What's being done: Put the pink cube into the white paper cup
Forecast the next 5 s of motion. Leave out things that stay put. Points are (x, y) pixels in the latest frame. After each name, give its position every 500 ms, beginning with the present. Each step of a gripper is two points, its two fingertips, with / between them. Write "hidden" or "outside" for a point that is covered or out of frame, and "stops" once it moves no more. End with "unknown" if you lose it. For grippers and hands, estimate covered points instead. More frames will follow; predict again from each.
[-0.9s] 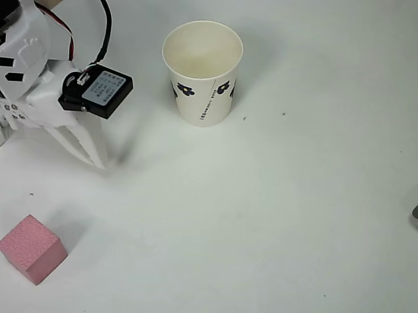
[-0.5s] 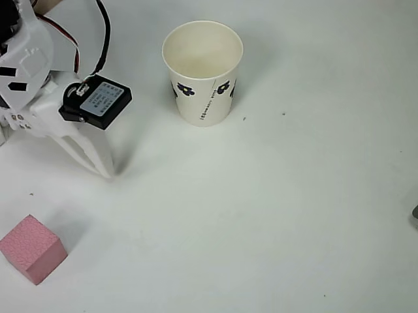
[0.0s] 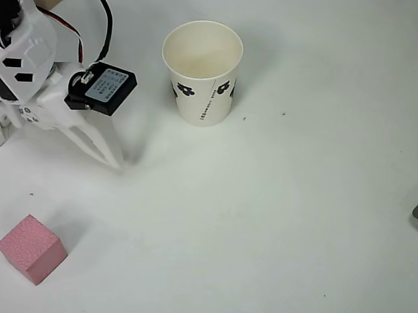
pink cube: (33, 249) (33, 249) (33, 249) (33, 249) (33, 249) (33, 249) (33, 249) (42, 253) (76, 192) (120, 117) (168, 47)
white robot gripper: (116, 168)/(121, 170) (65, 156)/(71, 160) (29, 173)/(47, 182) (8, 189)/(41, 203) (1, 201)/(48, 220) (3, 223)/(61, 243) (2, 237)/(65, 261) (14, 247)/(64, 265) (48, 191)/(98, 200) (91, 119)/(143, 120) (143, 49)/(191, 42)

